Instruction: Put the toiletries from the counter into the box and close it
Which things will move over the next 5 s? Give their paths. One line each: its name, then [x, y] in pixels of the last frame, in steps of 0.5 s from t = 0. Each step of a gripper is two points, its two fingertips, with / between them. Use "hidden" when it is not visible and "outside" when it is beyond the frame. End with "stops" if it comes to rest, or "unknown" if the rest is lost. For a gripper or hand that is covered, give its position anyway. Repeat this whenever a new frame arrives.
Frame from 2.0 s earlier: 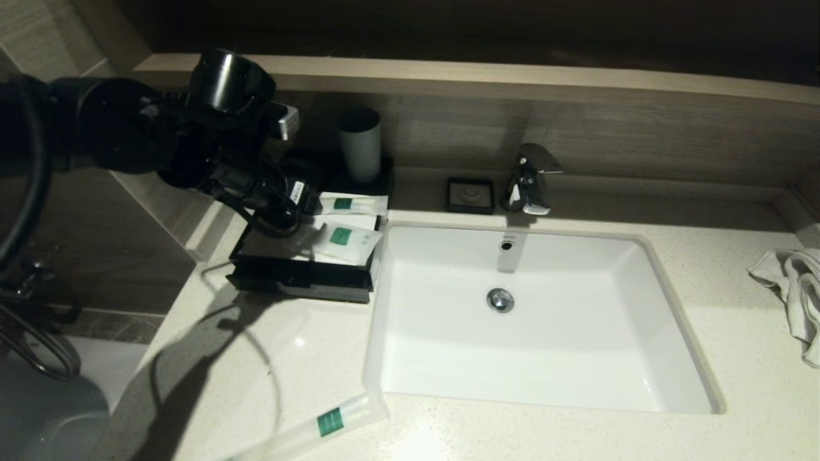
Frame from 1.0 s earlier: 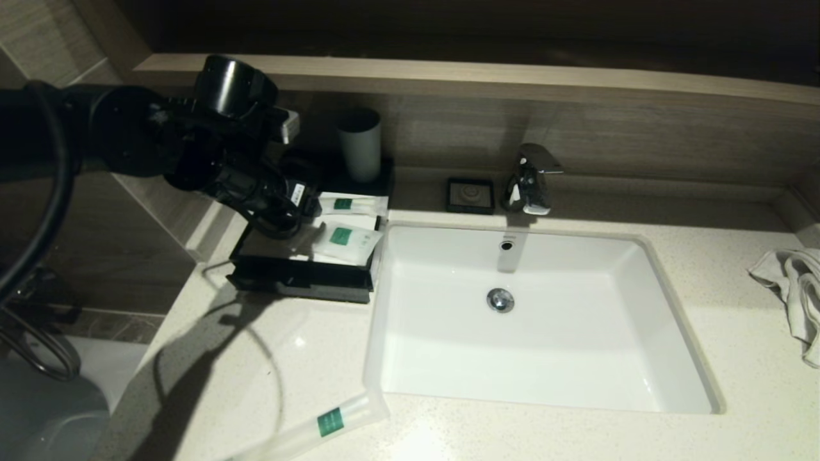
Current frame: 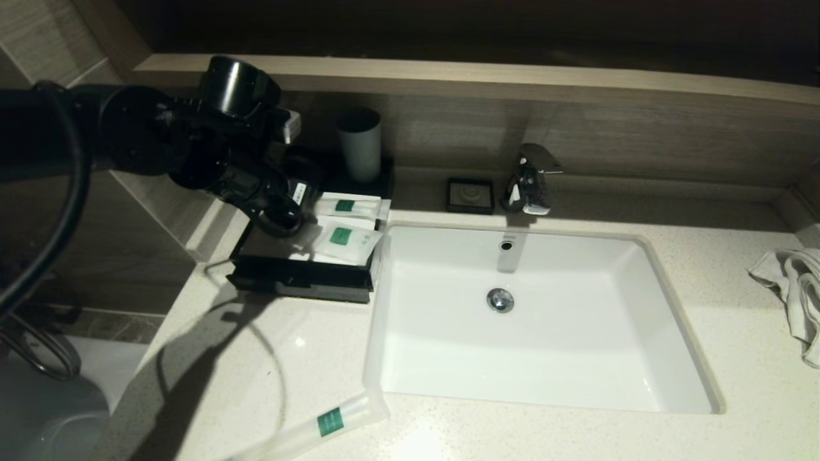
black cup: [296, 183] [287, 175] [278, 167] [271, 165] [266, 140] [267, 134] [270, 137] [272, 146] [264, 160] [245, 175] [232, 190]
robot's left gripper: [269, 194]/[307, 206] [265, 187]/[303, 199] [248, 181]/[289, 192] [241, 192]/[284, 198] [245, 160]/[288, 161] [247, 162]/[289, 161] [252, 166]/[293, 166] [254, 173]/[296, 174] [244, 181]/[287, 183] [216, 202]/[262, 205] [198, 220]/[246, 224]

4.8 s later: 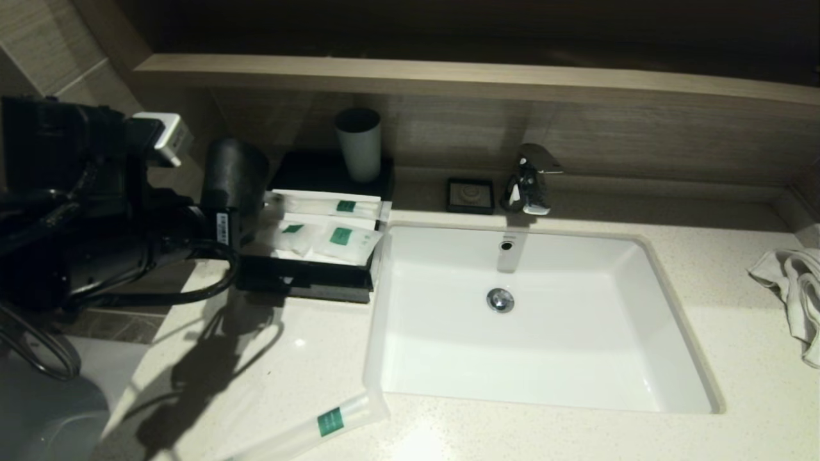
black cup: [233, 184] [230, 196] [247, 175] [259, 170] [271, 165] [280, 154] [286, 144] [290, 141] [294, 137] stops
robot's left gripper: [203, 213]/[251, 217] [201, 225]/[249, 229] [225, 205]/[269, 206] [238, 191]/[281, 193] [254, 188]/[295, 190] [265, 181]/[304, 183] [271, 166]/[310, 167] [276, 165]/[313, 166] [279, 159]/[316, 160] stops

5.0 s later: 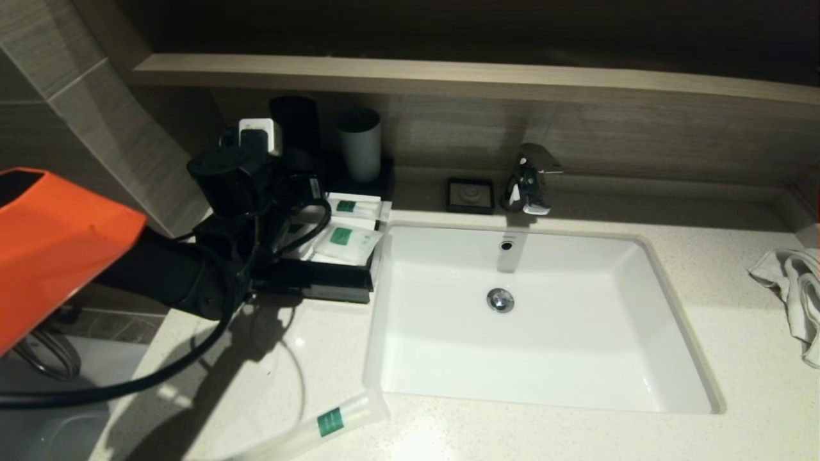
robot's left gripper: [284, 158]/[320, 158] [284, 155]/[319, 156] [286, 155]/[321, 156] [290, 160]/[324, 160] [290, 159]/[324, 159] [282, 142]/[318, 142] [286, 137]/[321, 138] [292, 148]/[327, 150] [295, 151]/[329, 153] stops

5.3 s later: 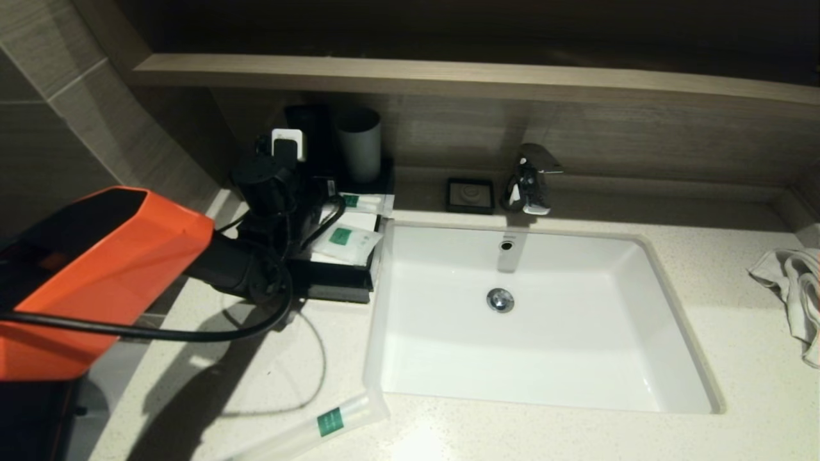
robot's left gripper: [299, 156]/[332, 158] [298, 157]/[334, 160] [292, 157]/[341, 161] [285, 155]/[340, 159] [272, 157]/[332, 162] [268, 159]/[324, 163] [296, 171]/[300, 171] [299, 170]/[301, 170] [300, 175]/[302, 175] [302, 178]/[304, 178] [305, 180]/[306, 180]

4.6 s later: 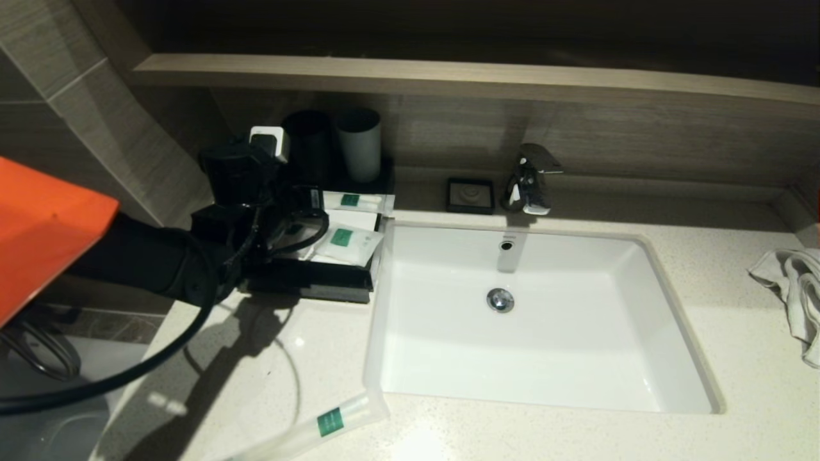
robot's left gripper: [303, 178]/[304, 178] [304, 179]/[306, 179] [304, 175]/[305, 175] [306, 173]/[308, 173] [307, 172]/[309, 172] [306, 168]/[307, 168] [305, 167]/[306, 167] [297, 173]/[299, 173] [273, 179]/[275, 179] [240, 190]/[242, 190] [201, 203]/[203, 203]

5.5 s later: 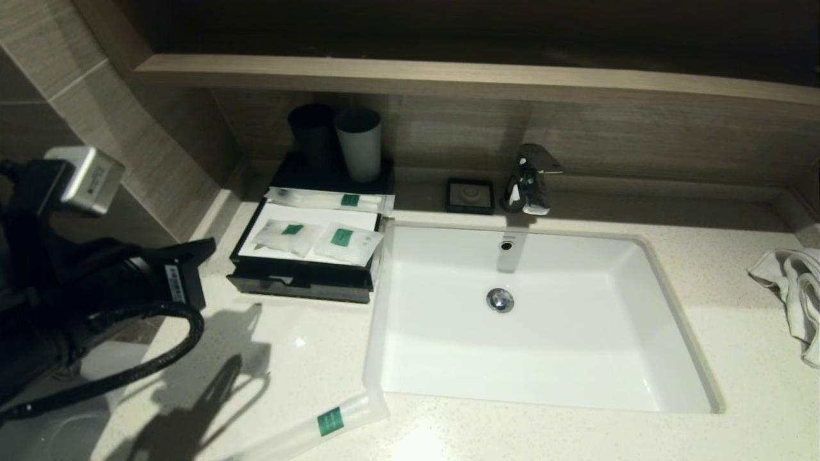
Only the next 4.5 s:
robot's left gripper: [207, 242]/[209, 242] [224, 271]/[226, 271] [246, 281]/[248, 281] [252, 294]/[254, 294] [261, 314]/[263, 314] [271, 322]/[273, 322] [288, 306]/[289, 306] [294, 304]/[295, 304] [297, 303]/[299, 304] [292, 293]/[294, 293]

